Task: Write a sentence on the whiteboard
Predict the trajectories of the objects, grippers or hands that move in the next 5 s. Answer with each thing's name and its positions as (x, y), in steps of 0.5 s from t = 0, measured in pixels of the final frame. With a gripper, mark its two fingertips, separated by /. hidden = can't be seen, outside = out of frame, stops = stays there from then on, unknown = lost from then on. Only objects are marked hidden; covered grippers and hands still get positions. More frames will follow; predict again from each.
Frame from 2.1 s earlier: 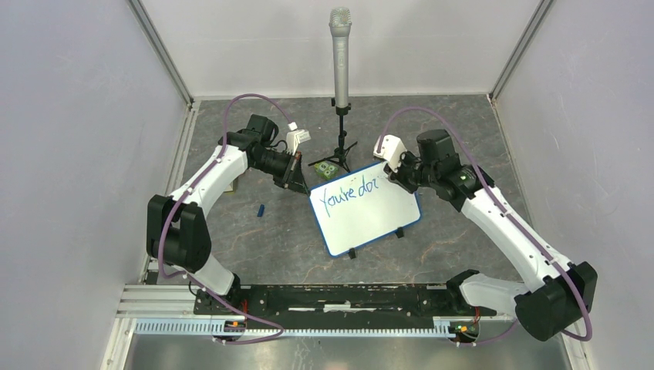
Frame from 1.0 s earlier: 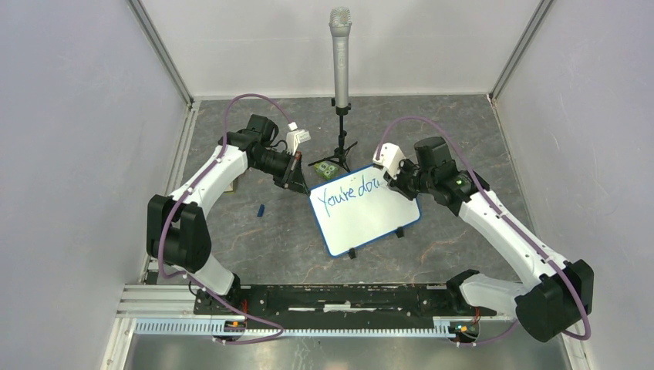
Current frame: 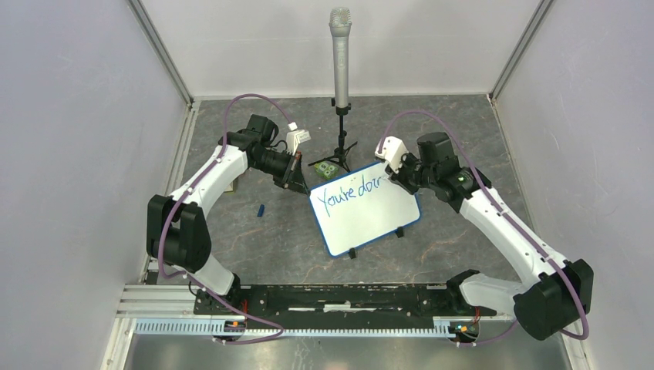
white marker pen: (392, 180) (394, 183) (397, 179) (396, 178) (396, 179) (398, 181) (398, 178) (399, 187) (388, 194) (370, 220) (358, 230)
robot's left gripper: (310, 194)/(310, 194) (310, 194)/(310, 194) (310, 194)/(310, 194) (310, 194)/(310, 194) (310, 194)/(310, 194) (310, 194)/(310, 194) (310, 194)/(310, 194) (310, 194)/(310, 194) (310, 194)/(310, 194) (305, 192)/(313, 197) (296, 194)/(308, 201)
robot's right gripper: (393, 178)/(394, 176) (394, 182)/(395, 180) (397, 176)/(399, 174) (397, 176)/(398, 174) (395, 177)/(397, 175) (398, 180)/(399, 178) (398, 175)/(399, 172) (400, 187)/(401, 185) (389, 192)/(390, 189) (366, 220)/(367, 217) (355, 228)/(355, 226)

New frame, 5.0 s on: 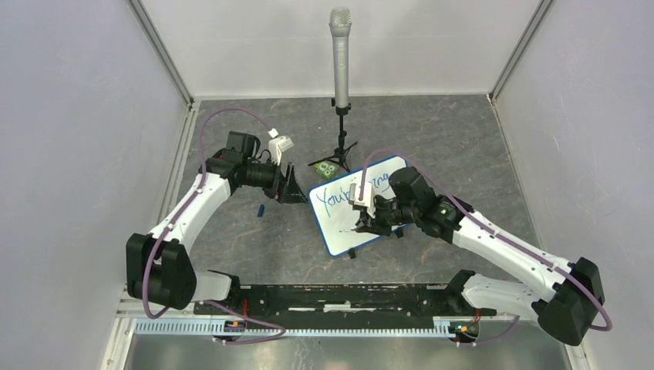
robot's left gripper: (296, 193)/(308, 201) (301, 194)/(311, 199) (311, 200)/(314, 202) stops

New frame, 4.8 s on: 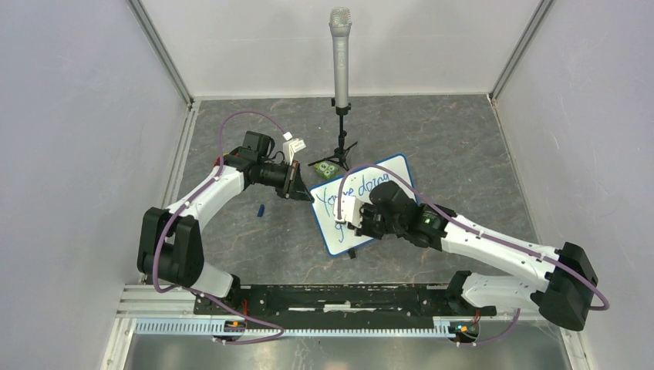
white marker pen: (352, 230) (352, 229) (354, 230) (357, 229) (359, 225) (360, 224) (360, 224) (364, 222) (362, 220) (362, 224) (365, 227)
robot's right gripper: (354, 226)/(354, 223) (355, 223)/(356, 220) (359, 226)/(360, 223) (360, 228)/(360, 226) (361, 221)/(361, 218) (363, 222)/(364, 219) (361, 222)/(362, 219) (367, 219)/(368, 216) (365, 217)/(365, 215) (363, 223)/(363, 220) (367, 225)/(368, 222)

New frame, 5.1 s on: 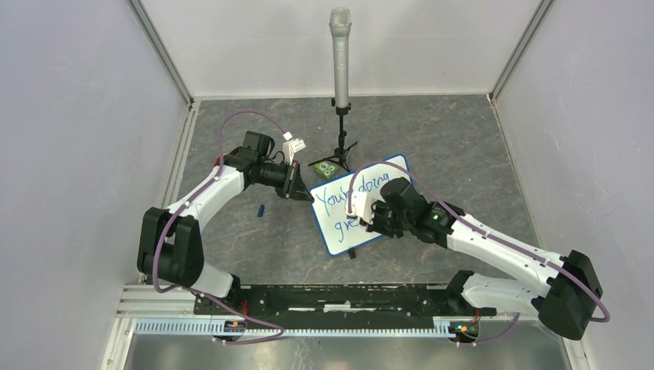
white marker pen: (366, 227) (368, 221) (369, 220) (368, 222) (368, 223) (371, 220) (371, 214) (373, 220) (375, 212) (375, 208) (377, 216)
robot's right gripper: (368, 225)/(368, 222) (371, 217)/(372, 214) (371, 216)/(372, 214) (368, 216)/(369, 213) (368, 223)/(369, 220) (372, 219)/(373, 217) (372, 213)/(373, 210) (375, 221)/(375, 219) (377, 211)/(377, 208) (378, 205)/(379, 203) (379, 217)/(379, 215)

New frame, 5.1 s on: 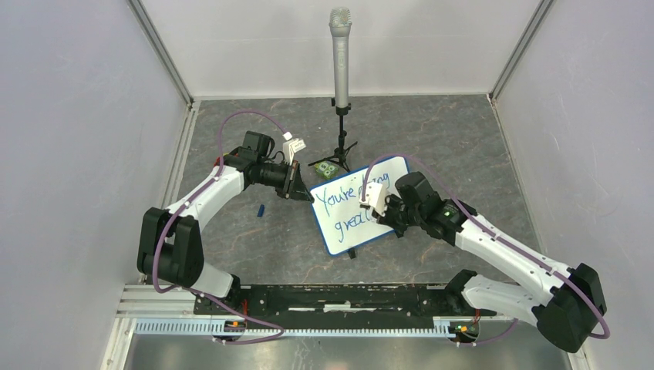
white marker pen: (378, 219) (378, 215) (373, 214) (373, 214) (379, 213) (383, 216) (381, 215) (381, 213) (382, 206) (382, 199) (382, 198)
robot's left gripper: (313, 200)/(313, 200) (313, 200)/(313, 200) (313, 200)/(313, 200) (313, 200)/(313, 200) (313, 200)/(313, 200) (313, 200)/(313, 200) (313, 200)/(313, 200) (314, 200)/(314, 200) (296, 190)/(305, 193) (247, 207)/(261, 213) (254, 213)/(266, 220)
robot's right gripper: (380, 219)/(381, 217) (379, 212)/(380, 210) (374, 214)/(375, 211) (377, 213)/(378, 211) (382, 212)/(383, 210) (387, 214)/(387, 212) (386, 215)/(387, 213) (382, 214)/(383, 211) (378, 206)/(378, 204) (380, 198)/(381, 195) (381, 196)/(382, 194)

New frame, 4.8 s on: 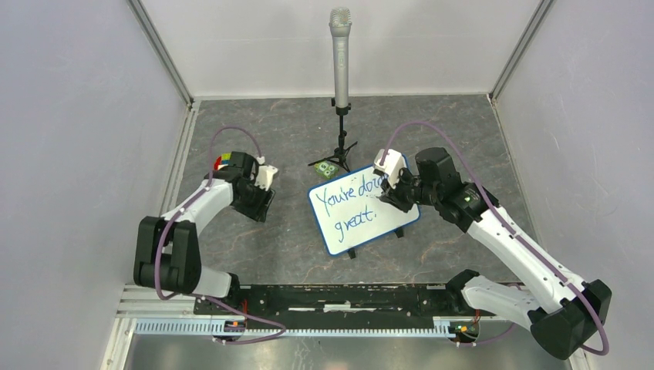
white marker pen: (382, 198) (382, 197) (381, 196) (369, 188) (360, 204) (355, 215) stops
blue marker cap: hidden hidden (261, 212) (290, 193) (320, 220) (325, 224) (325, 226) (327, 226) (328, 227) (331, 231) (338, 223)
robot's left gripper: (251, 213)/(264, 220) (256, 213)/(266, 219) (262, 211)/(263, 211) (285, 190)/(286, 191) (319, 224)/(319, 225) (323, 226)/(323, 227) (322, 227)/(322, 229) (323, 227)/(323, 229) (324, 227)/(324, 229) (327, 233)/(327, 235) (336, 222)/(336, 224)
robot's right gripper: (381, 196)/(382, 194) (381, 196)/(382, 194) (379, 195)/(380, 192) (369, 187)/(370, 184) (356, 203)/(357, 200) (354, 214)/(354, 212) (354, 216)/(354, 214) (354, 218)/(354, 216) (353, 219)/(353, 217) (353, 222)/(353, 221) (351, 217)/(351, 215)

